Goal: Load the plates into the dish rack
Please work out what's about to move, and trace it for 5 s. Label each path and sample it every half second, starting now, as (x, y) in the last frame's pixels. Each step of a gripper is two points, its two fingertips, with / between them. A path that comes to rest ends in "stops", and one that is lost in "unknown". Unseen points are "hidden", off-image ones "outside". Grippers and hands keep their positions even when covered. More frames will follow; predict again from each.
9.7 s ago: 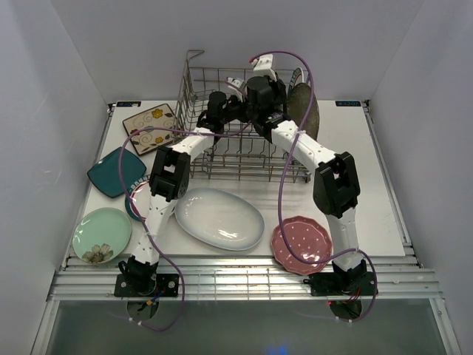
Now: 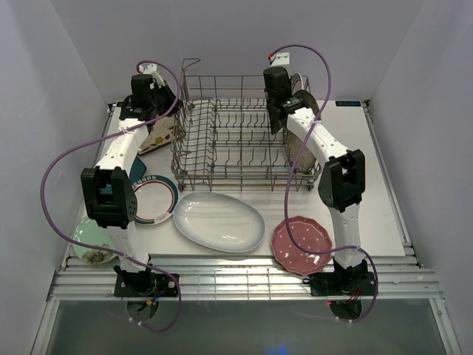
dark square plate: (275, 104) (278, 102) (282, 99) (285, 96) (287, 95) (289, 95) (289, 99) (287, 104) stops
large speckled plate: (303, 131) (304, 134) (304, 138) stops
small plate with dark patterned rim: (296, 95) hidden hidden hidden hidden hidden hidden (301, 103) stops
robot's right gripper: (282, 92)/(286, 92) (280, 88)/(283, 88) (286, 92)/(289, 91) (292, 66)/(295, 66) (297, 54)/(300, 54) (300, 63)/(303, 63) (300, 80)/(303, 80) (293, 91)/(295, 90) (293, 94)/(296, 93) stops

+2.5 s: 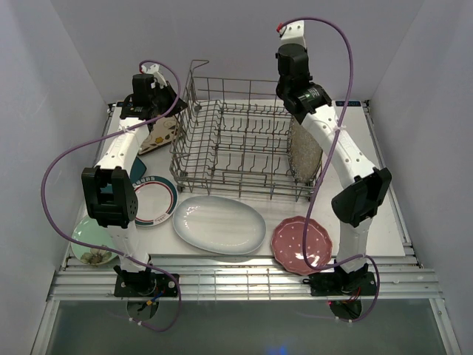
dark square plate: (289, 95) (289, 99) (287, 104) (287, 105) (287, 105) (287, 106) (287, 106) (287, 106) (285, 107) stops
robot's right gripper: (300, 63)/(303, 63) (300, 80)/(303, 80) (293, 91)/(295, 90) (293, 94)/(296, 93) (297, 93)/(299, 93) (296, 94)/(298, 94) (294, 93)/(296, 93) (293, 93)/(296, 93) (285, 98)/(291, 97) (278, 99)/(296, 96) (280, 99)/(299, 96)

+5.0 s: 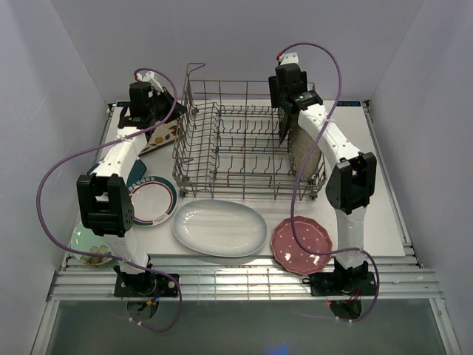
wire dish rack: (248, 140) (248, 140) (248, 140) (248, 141) (248, 141) (248, 141) (248, 135) (248, 128) (248, 124) stops
dark square plate: (285, 109) (285, 109) (285, 109) (284, 109) (284, 109) (284, 109) (282, 104) (283, 98) (281, 94) stops
large speckled plate: (307, 140) (307, 140) (307, 140) (307, 140) (308, 140) (308, 139) (307, 133) (306, 126) (305, 121) stops
small plate with dark patterned rim: (300, 102) (300, 102) (300, 102) (300, 102) (299, 102) (299, 102) (299, 96) (298, 91) (297, 87) stops
robot's left gripper: (186, 110)/(186, 110) (185, 110)/(185, 110) (184, 110)/(185, 110) (184, 112)/(184, 111) (183, 112)/(184, 112) (183, 112)/(183, 112) (184, 106)/(184, 106) (185, 99)/(186, 99) (184, 95)/(184, 95) (184, 93)/(184, 93) (175, 99)/(189, 94)
robot's right gripper: (280, 99)/(299, 96) (288, 87)/(310, 86) (315, 129)/(333, 131) (328, 165)/(339, 168) (320, 179)/(331, 182) (323, 177)/(326, 178) (321, 170)/(324, 172) (321, 162)/(324, 164) (320, 156)/(323, 157) (319, 154)/(322, 155) (316, 153)/(325, 156)

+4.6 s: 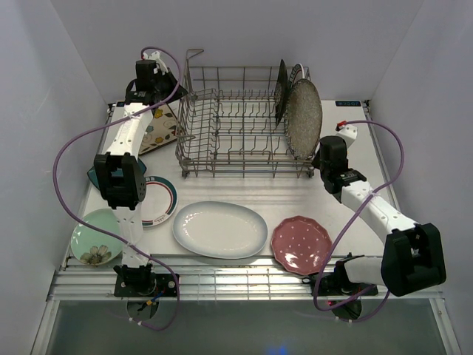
pink polka-dot plate: (302, 245) (302, 245) (302, 245) (302, 245) (302, 245) (302, 245) (302, 245) (302, 245) (302, 245) (301, 245) (287, 251)
robot's left gripper: (184, 93)/(184, 93) (173, 100)/(189, 95) (167, 99)/(186, 93) (153, 81)/(176, 79) (213, 120)/(232, 135) (251, 168)/(261, 191) (267, 194)/(272, 217) (278, 199)/(284, 220) (282, 208)/(287, 226) (281, 217)/(285, 229) (284, 225)/(284, 225)
robot's right gripper: (319, 154)/(322, 155) (316, 152)/(327, 156) (319, 145)/(337, 152) (317, 164)/(336, 171) (301, 188)/(318, 192) (313, 189)/(329, 197) (322, 191)/(339, 201) stops

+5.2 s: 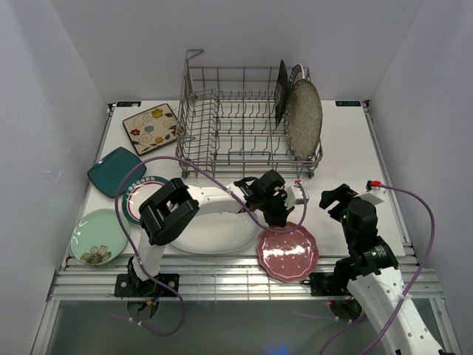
pink polka-dot plate: (287, 251) (290, 248) (287, 240) (282, 229) (277, 218) (272, 208) (269, 206) (266, 203) (263, 204) (259, 198) (257, 162)
robot's left gripper: (284, 225)/(284, 225) (285, 219)/(285, 219) (280, 211)/(280, 211) (272, 191)/(272, 191) (267, 186)/(267, 186) (264, 181)/(264, 181) (259, 176)/(259, 176) (255, 174)/(255, 174) (253, 173)/(253, 173) (238, 137)/(254, 155) (220, 126)/(242, 151)
robot's right gripper: (324, 192)/(341, 202) (318, 193)/(335, 201) (310, 193)/(326, 196) (299, 195)/(313, 194) (294, 197)/(309, 195) (288, 199)/(301, 195) (282, 203)/(291, 197) (282, 204)/(287, 200) (282, 202)/(284, 201) (279, 200)/(280, 200) (278, 166)/(280, 166)

